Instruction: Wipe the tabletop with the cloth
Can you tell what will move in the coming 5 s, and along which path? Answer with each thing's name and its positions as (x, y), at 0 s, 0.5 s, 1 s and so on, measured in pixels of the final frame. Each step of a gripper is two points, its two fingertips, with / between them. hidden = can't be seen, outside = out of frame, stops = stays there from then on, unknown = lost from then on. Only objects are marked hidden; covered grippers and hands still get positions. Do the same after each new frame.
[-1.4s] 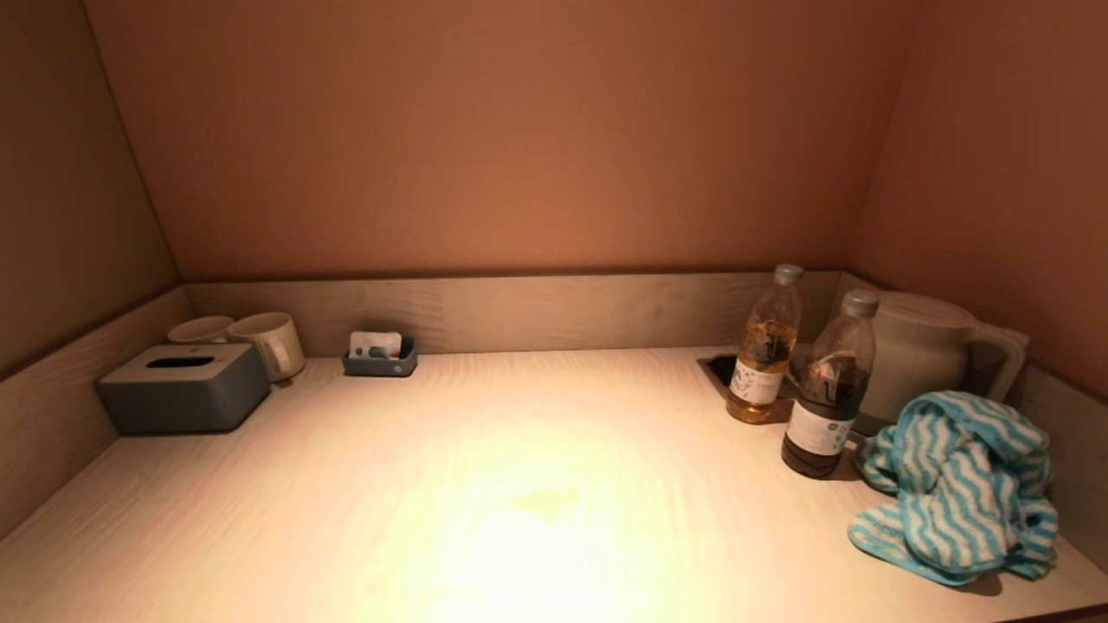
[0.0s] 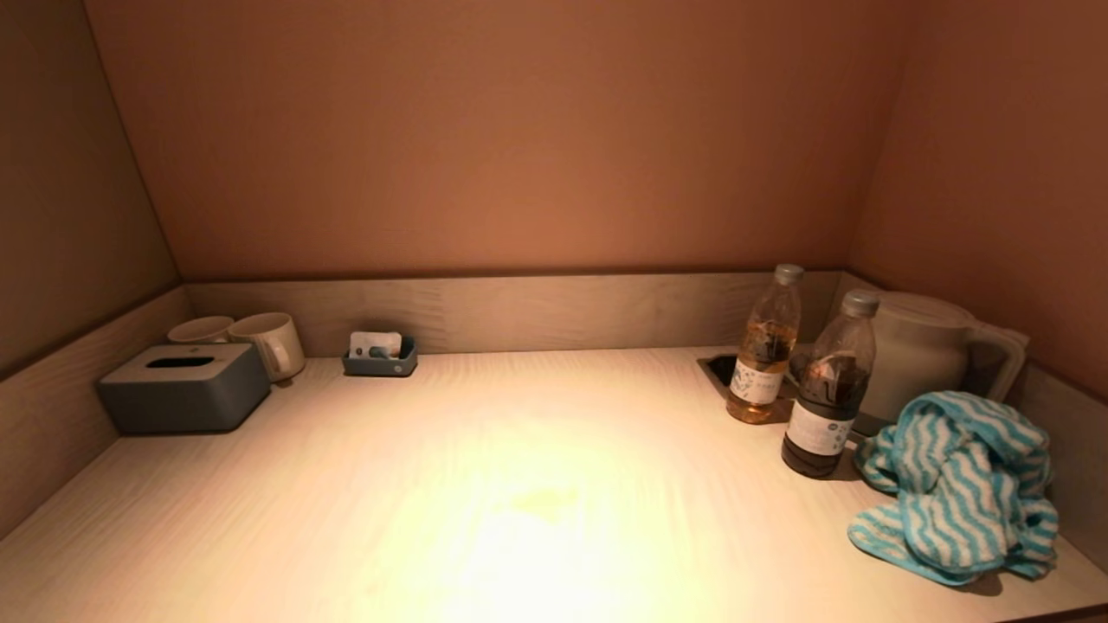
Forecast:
blue and white striped cloth: (957, 488) (957, 488) (957, 488) (957, 488) (957, 488) (957, 488) (957, 489) (956, 492) (951, 489) (943, 442) (895, 398)
robot's right gripper: outside outside (965, 435)/(966, 435) (930, 409)/(931, 409) (943, 428)/(944, 428) (932, 453)/(996, 456) (903, 472)/(995, 481) (892, 494)/(972, 505) (924, 495)/(940, 497) (948, 439)/(965, 441) (876, 398)/(892, 397)

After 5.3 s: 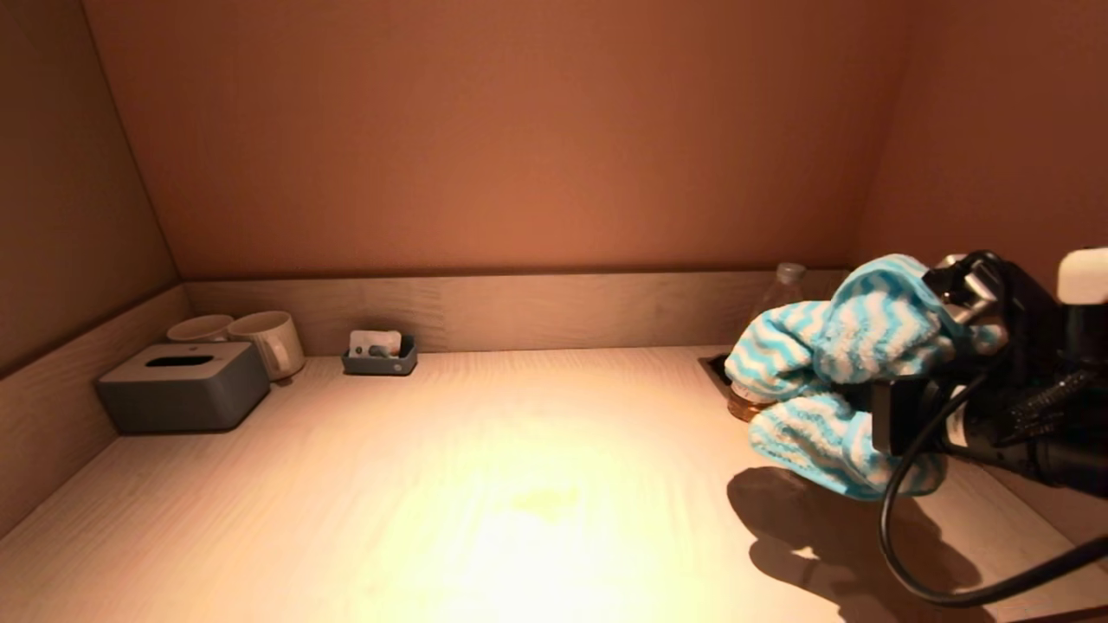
blue and white striped cloth: (850, 376) (745, 376) (653, 396) (584, 444) (522, 498) (519, 544) (571, 491) (580, 450) (534, 496) (559, 508) (614, 460)
robot's right gripper: (835, 381)/(850, 379) (743, 366)/(755, 364) (640, 393)/(651, 390) (584, 450)/(594, 445) (513, 499)/(524, 491) (518, 553)/(530, 542) (609, 472)/(619, 466) (580, 448)/(590, 443) (515, 501)/(525, 493) (572, 534)/(583, 525) (634, 459)/(645, 454)

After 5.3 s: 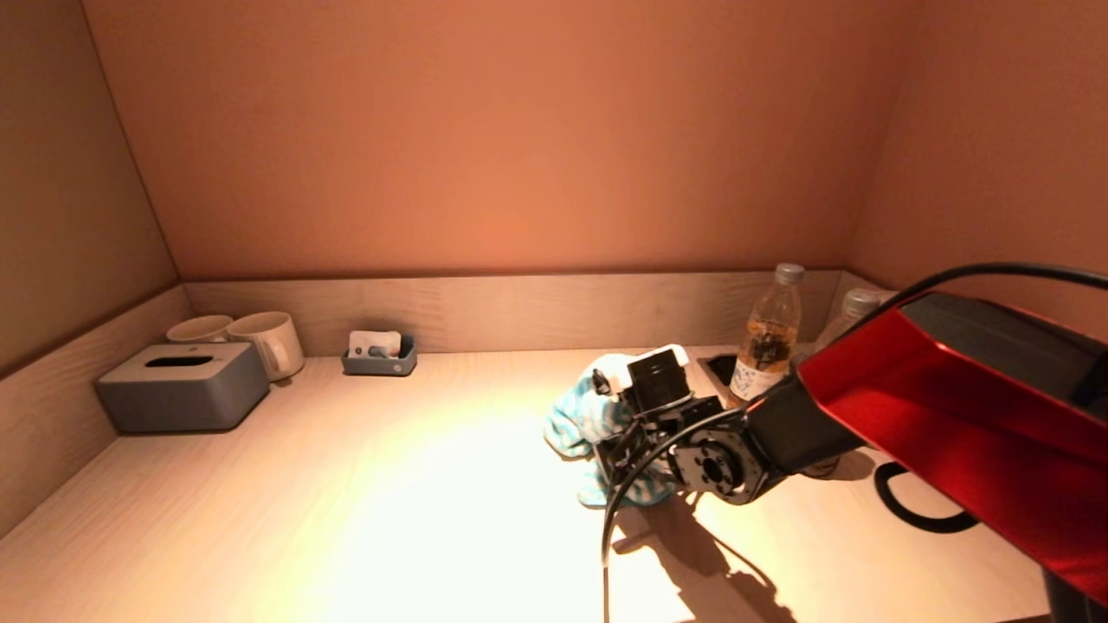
blue and white striped cloth: (613, 433) (520, 483) (505, 558) (559, 530) (586, 499) (553, 527) (537, 540) (632, 465) (745, 398) (919, 412) (1001, 428)
robot's right gripper: (605, 447)/(615, 443) (521, 499)/(531, 491) (494, 574)/(505, 562) (599, 535)/(609, 526) (588, 464)/(598, 458) (519, 508)/(530, 500) (556, 521)/(567, 512) (622, 475)/(634, 469) (756, 391)/(771, 387) (951, 397)/(972, 398) (1012, 433)/(1032, 436)

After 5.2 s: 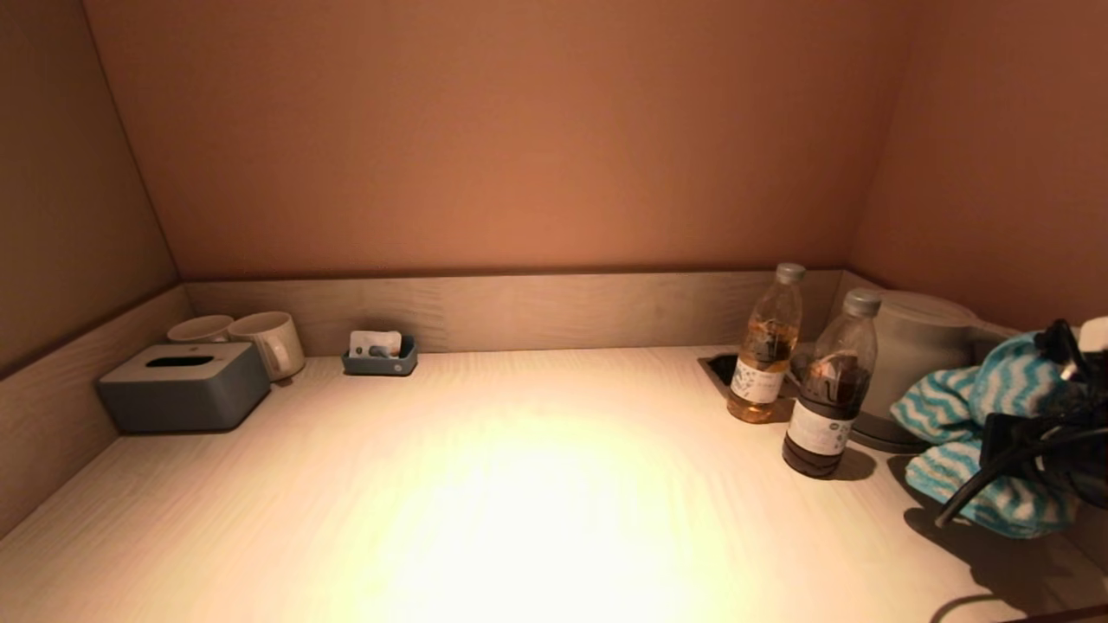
blue and white striped cloth: (1001, 434) (976, 438) (971, 446) (967, 459) (963, 484) stops
robot's right gripper: (1002, 433)/(1021, 436) (974, 437)/(992, 441) (953, 437)/(1013, 450) (950, 426)/(1051, 445) (948, 413)/(1073, 428) (953, 404)/(1090, 419) (990, 378)/(1047, 383) (1017, 362)/(1018, 362) (1070, 363)/(1071, 363) outside outside

